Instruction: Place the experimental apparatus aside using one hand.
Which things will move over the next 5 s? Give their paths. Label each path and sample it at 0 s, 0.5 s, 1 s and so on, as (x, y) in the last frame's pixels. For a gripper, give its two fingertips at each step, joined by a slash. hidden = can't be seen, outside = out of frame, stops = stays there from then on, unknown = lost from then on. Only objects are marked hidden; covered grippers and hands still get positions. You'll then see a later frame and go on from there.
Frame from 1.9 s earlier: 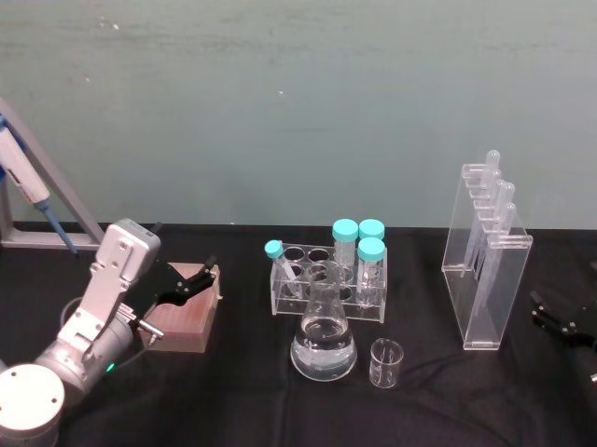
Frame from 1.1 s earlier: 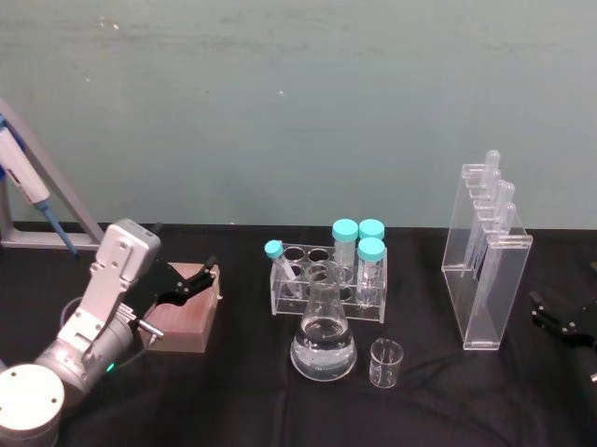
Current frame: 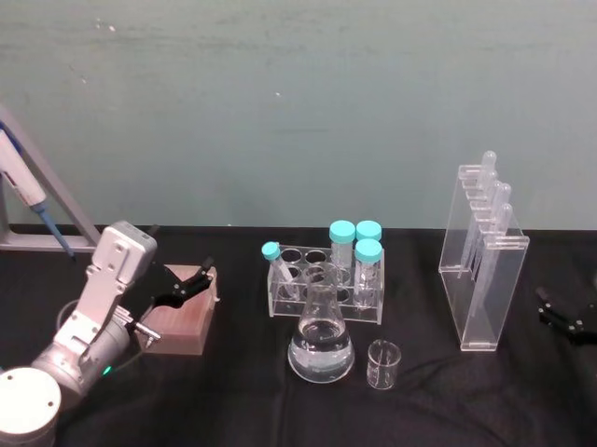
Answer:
robot's right gripper: (548, 296)/outside (569, 294)/outside (552, 281)/outside (517, 252)/(589, 227) (495, 225)/(568, 210) (479, 208)/(551, 198) (480, 218)/(550, 209) (479, 221)/(547, 213) (475, 224)/(542, 216) (472, 227)/(538, 219) (469, 226)/(534, 217)

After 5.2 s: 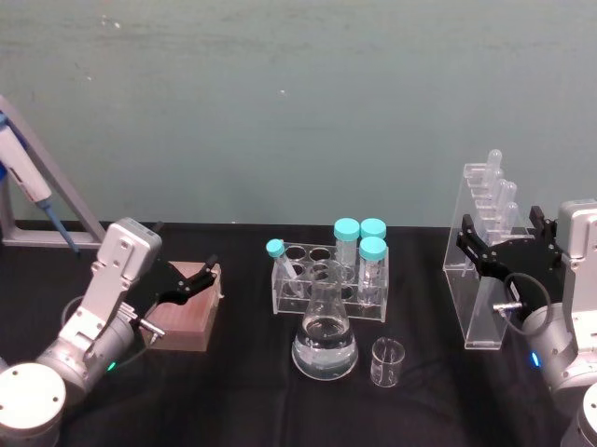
robot's right gripper: (469, 225)/(534, 216) (468, 228)/(532, 221) (466, 226)/(529, 219) (465, 225)/(528, 218) (467, 222)/(530, 216) (465, 222)/(527, 216) (464, 222)/(526, 216) (464, 222)/(526, 216) (469, 221)/(521, 215) (475, 219)/(514, 216) (475, 220)/(514, 216)

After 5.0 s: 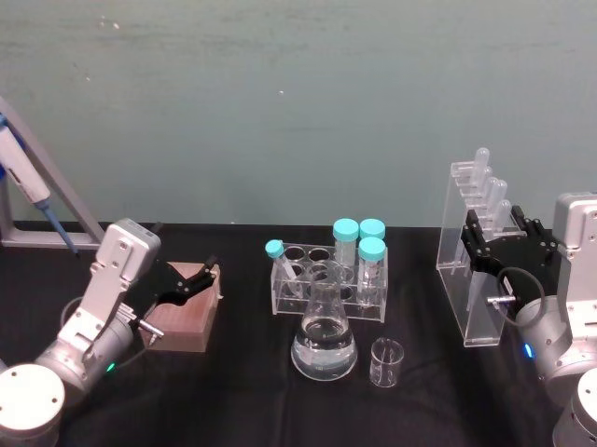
clear acrylic dropper rack: (479, 251) (479, 250) (483, 248) (489, 244) (503, 240) (523, 237) (544, 237) (566, 237) (574, 240) stops
robot's right gripper: (475, 220)/(514, 216) (476, 216)/(515, 212) (479, 211)/(518, 207) (485, 206)/(525, 202) (500, 199)/(540, 196) (521, 192)/(561, 190) (547, 190)/(588, 188) (574, 192)/outside (591, 196)/outside outside outside

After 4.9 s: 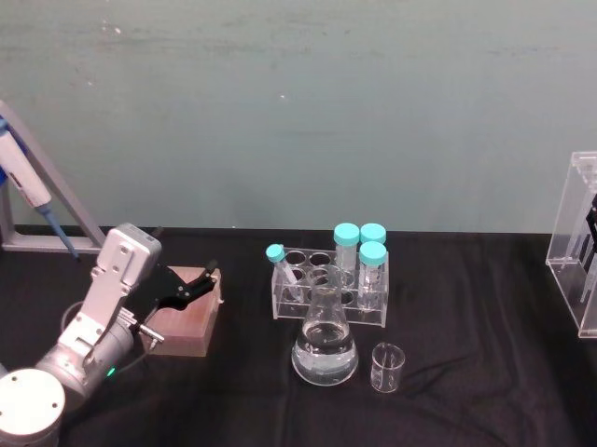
robot's right gripper: outside outside outside outside outside outside outside (590, 210)/outside (590, 210)/outside (588, 206)/outside (594, 194)/outside

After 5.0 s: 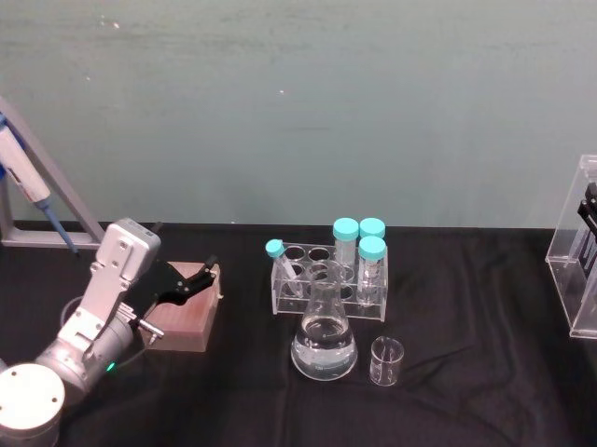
robot's right gripper: (594, 194)/outside outside (555, 155)/outside (485, 177)/(547, 146) (449, 222)/(499, 183) (443, 270)/(485, 228) (432, 320)/(463, 271) (423, 340)/(449, 288) (408, 350)/(429, 295) (397, 354)/(416, 300) (391, 362)/(406, 309)

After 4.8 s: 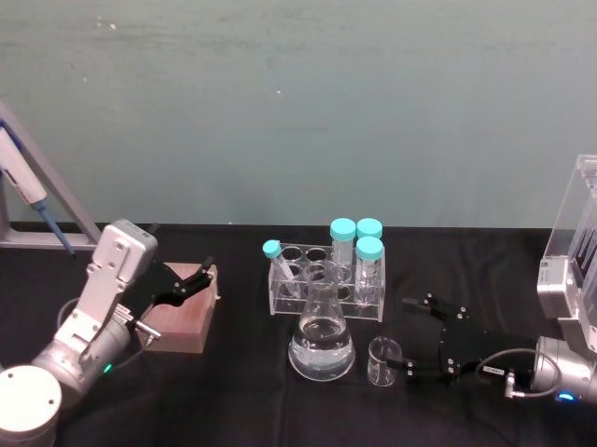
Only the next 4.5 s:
robot's right gripper: (393, 358)/(409, 306) (389, 366)/(403, 314) (386, 365)/(401, 314) (378, 371)/(394, 321) (374, 373)/(390, 323) (373, 379)/(389, 330) stops

